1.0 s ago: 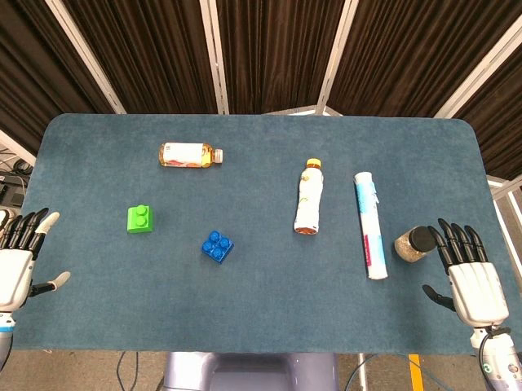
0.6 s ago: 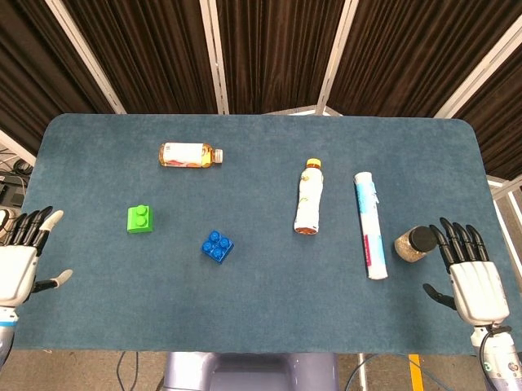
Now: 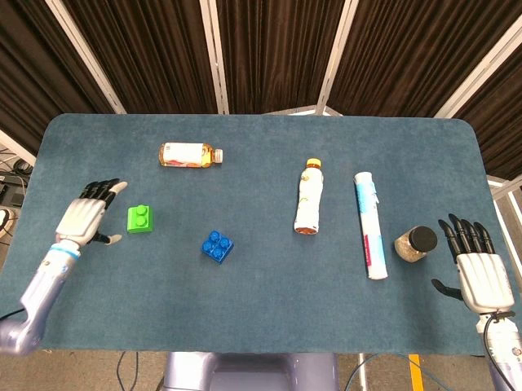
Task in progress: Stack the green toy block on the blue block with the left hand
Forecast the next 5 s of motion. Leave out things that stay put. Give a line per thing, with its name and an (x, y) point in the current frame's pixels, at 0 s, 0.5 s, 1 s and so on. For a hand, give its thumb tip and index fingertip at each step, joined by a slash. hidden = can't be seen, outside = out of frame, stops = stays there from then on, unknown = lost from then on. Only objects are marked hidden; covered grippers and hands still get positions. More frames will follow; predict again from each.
green toy block: (139, 219) (139, 219) (142, 223) (175, 233) (203, 249) (214, 249) (217, 246) stops
left robot hand: (121, 237)/(126, 183) (136, 235)/(144, 187) (144, 237)/(148, 208) (175, 249)/(186, 218) (194, 263)/(220, 239) (205, 262)/(232, 240) (209, 260)/(234, 237) (211, 260)/(235, 236) (212, 261)/(237, 237) (201, 248)/(238, 209) (129, 231)/(134, 173)
right robot hand: (432, 280)/(440, 220) (437, 280)/(445, 219) (441, 279)/(452, 218) (445, 279)/(457, 217) (450, 275)/(466, 214) (455, 273)/(473, 213) (457, 273)/(475, 213) (457, 274)/(474, 213) (457, 275)/(473, 214) (455, 275)/(471, 214) (449, 275)/(462, 213)

